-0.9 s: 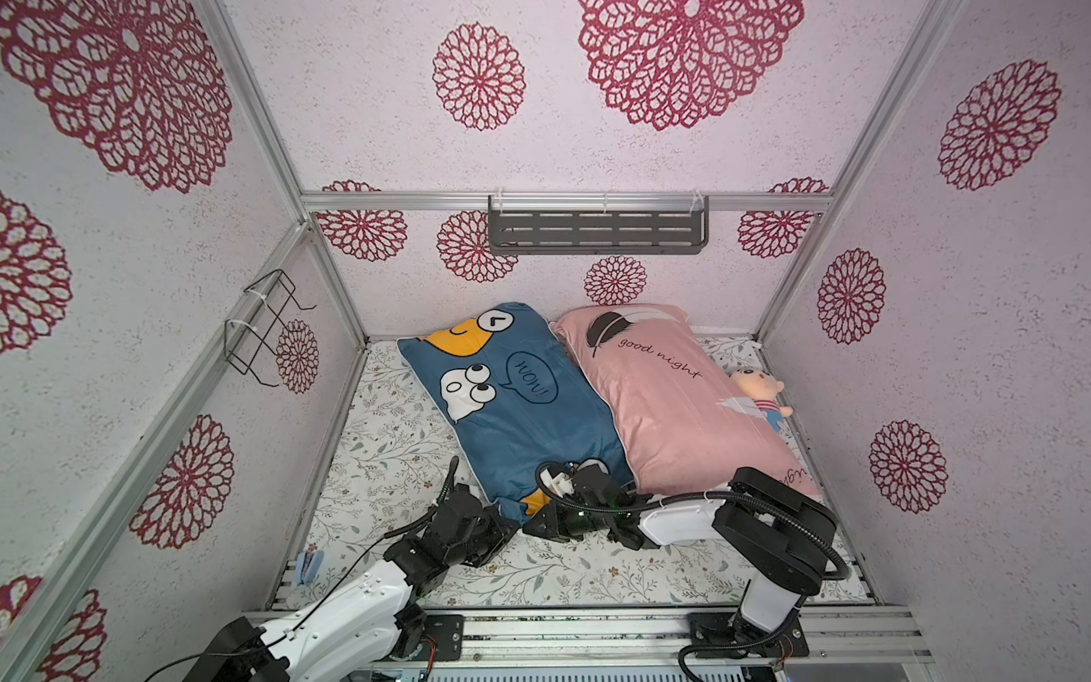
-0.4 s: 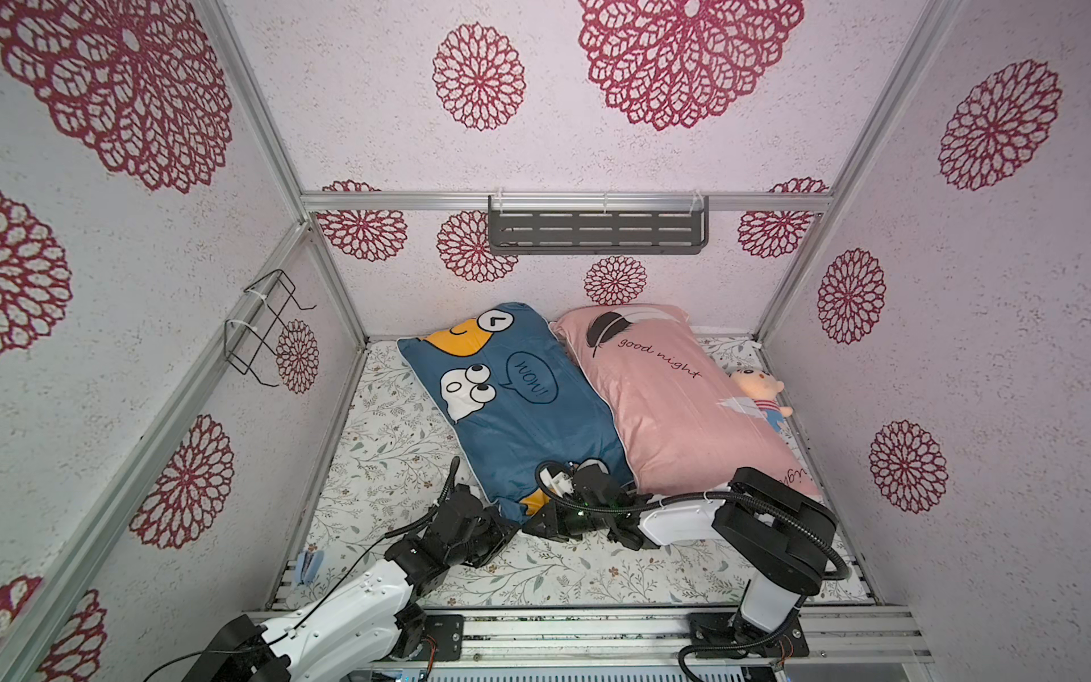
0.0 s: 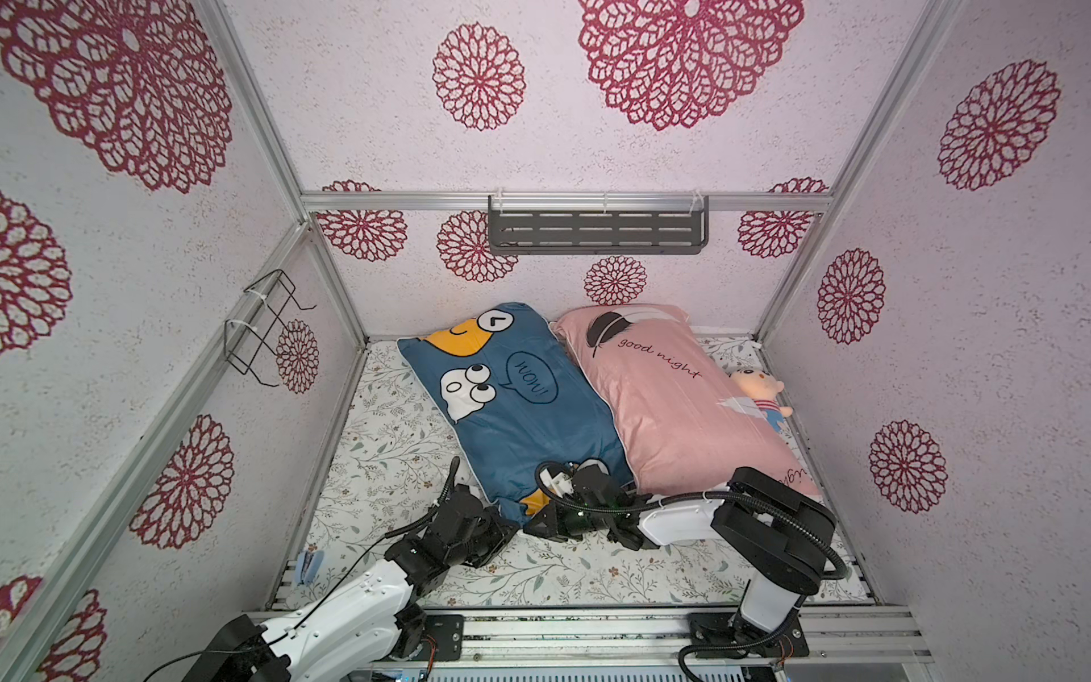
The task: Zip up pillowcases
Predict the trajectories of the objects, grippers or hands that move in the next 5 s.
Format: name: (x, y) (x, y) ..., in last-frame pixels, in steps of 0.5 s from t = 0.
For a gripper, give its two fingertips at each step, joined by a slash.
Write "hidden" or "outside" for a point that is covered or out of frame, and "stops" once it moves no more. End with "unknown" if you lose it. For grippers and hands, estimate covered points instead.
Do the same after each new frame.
robot's left gripper: (518, 528)/(519, 527) (509, 529)/(510, 527) (491, 529)/(492, 528) (476, 527)/(477, 525) (461, 520)/(462, 519) (436, 508)/(437, 507) (428, 500)/(429, 498) (377, 458)/(412, 425) (345, 452)/(389, 431) (344, 442)/(387, 423) (366, 429)/(408, 415)
robot's right gripper: (524, 530)/(525, 530) (528, 530)/(529, 530) (541, 520)/(541, 520) (558, 514)/(559, 514) (568, 508)/(569, 508) (587, 504)/(589, 504) (622, 503)/(623, 503) (611, 462)/(653, 458) (716, 437)/(765, 445) (725, 436)/(772, 450) (717, 426)/(763, 439)

